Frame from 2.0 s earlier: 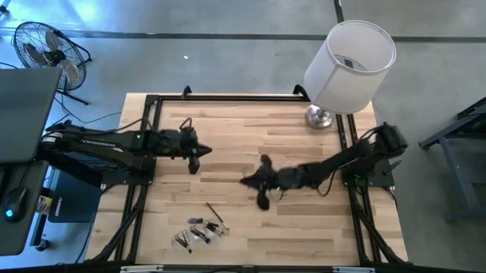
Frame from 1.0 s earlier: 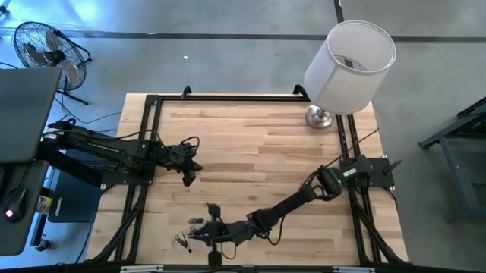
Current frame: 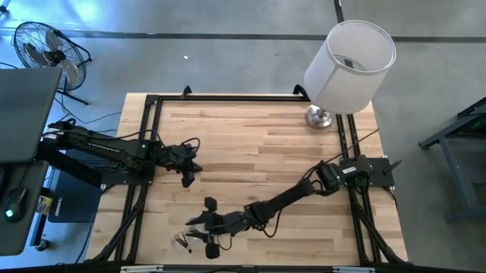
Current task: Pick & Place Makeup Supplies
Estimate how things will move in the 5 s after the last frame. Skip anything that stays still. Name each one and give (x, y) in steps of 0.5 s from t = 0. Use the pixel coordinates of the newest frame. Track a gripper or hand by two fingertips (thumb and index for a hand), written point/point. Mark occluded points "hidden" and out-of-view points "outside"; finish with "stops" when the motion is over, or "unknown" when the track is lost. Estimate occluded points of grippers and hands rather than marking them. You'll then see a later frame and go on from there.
thin makeup brush: (217, 215) (217, 215) (217, 215) (217, 215) (217, 215) (217, 215) (217, 215) (217, 215) (227, 199) (241, 172) (243, 172)
robot's left gripper: (202, 170)/(202, 170) (202, 171)/(202, 171) (203, 170)/(203, 170) (205, 177)/(205, 177) (207, 189)/(207, 190) (213, 194)/(210, 197) (210, 203)/(207, 206) (212, 206)/(209, 209) (216, 194)/(216, 195) (231, 170)/(231, 170) (231, 170)/(231, 170)
robot's right gripper: (187, 234)/(187, 225) (209, 213)/(212, 204) (259, 203)/(260, 202) (281, 188)/(281, 188) (286, 183)/(286, 183) (286, 181)/(286, 181) (285, 180)/(285, 180) (285, 181)/(285, 181) (285, 180)/(285, 180) (283, 178)/(283, 177) (264, 176)/(265, 172)

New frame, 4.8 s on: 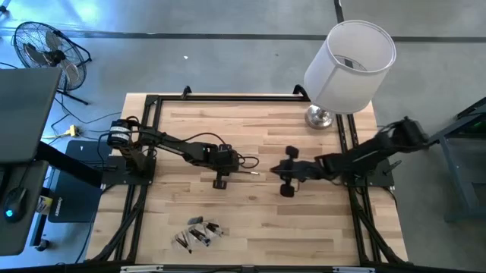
thin makeup brush: (242, 172) (243, 171) (247, 168) (249, 166) (250, 165) (253, 166) hidden hidden hidden hidden (256, 150)
robot's left gripper: (231, 170)/(231, 170) (232, 169)/(232, 169) (235, 167)/(235, 167) (236, 168)/(236, 168) (241, 167)/(241, 167) (241, 161)/(241, 168) (242, 159)/(241, 166) (243, 158)/(242, 165) (243, 162)/(243, 162) (238, 162)/(238, 162) (252, 156)/(252, 157)
robot's right gripper: (270, 171)/(270, 170) (259, 173)/(259, 167) (261, 172)/(261, 167) (261, 169)/(261, 168) (260, 170)/(260, 170) (263, 171)/(263, 171) (257, 163)/(257, 163) (256, 164)/(256, 164) (256, 165)/(256, 165) (263, 168)/(263, 163) (288, 171)/(290, 165)

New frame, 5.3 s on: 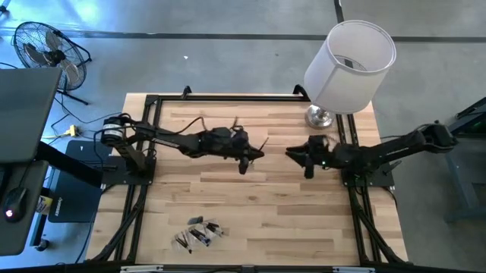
thin makeup brush: (260, 150) (253, 160) (226, 187) (196, 222) (179, 242) stops
robot's left gripper: (263, 155)/(263, 155) (265, 156)/(265, 157) (234, 190)/(234, 190) (202, 226)/(202, 226) (179, 247)/(179, 247) (182, 257)/(182, 257) (181, 248)/(180, 249) (182, 246)/(180, 249) (186, 229)/(186, 230) (207, 198)/(207, 198) (220, 158)/(220, 158)
robot's right gripper: (285, 154)/(285, 151) (285, 155)/(285, 152) (285, 158)/(284, 155) (282, 171)/(282, 170) (264, 188)/(264, 188) (259, 194)/(260, 194) (259, 194)/(259, 194) (259, 194)/(259, 194) (259, 193)/(259, 193) (259, 192)/(259, 192) (258, 181)/(258, 181)

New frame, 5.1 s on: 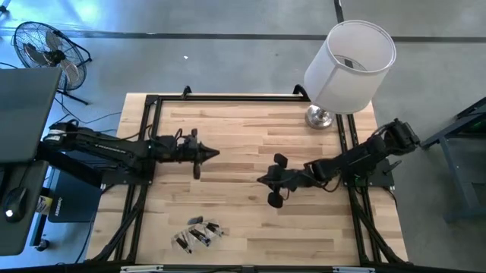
robot's left gripper: (220, 154)/(220, 154) (214, 144)/(214, 144) (199, 148)/(199, 148) (191, 151)/(191, 151) (193, 159)/(193, 159) stops
robot's right gripper: (257, 181)/(257, 180) (255, 174)/(255, 174) (253, 169)/(253, 169) (253, 165)/(253, 165) (252, 166)/(252, 166) (259, 160)/(259, 160) (285, 161)/(285, 161) (302, 161)/(302, 161) stops

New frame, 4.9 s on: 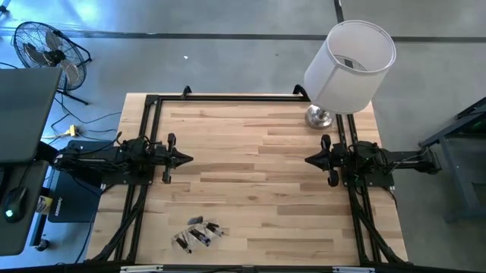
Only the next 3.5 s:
human hand: outside outside outside outside (0, 209)/(2, 196) (1, 202)/(9, 195) (5, 196)/(15, 193) (6, 196)/(16, 193)

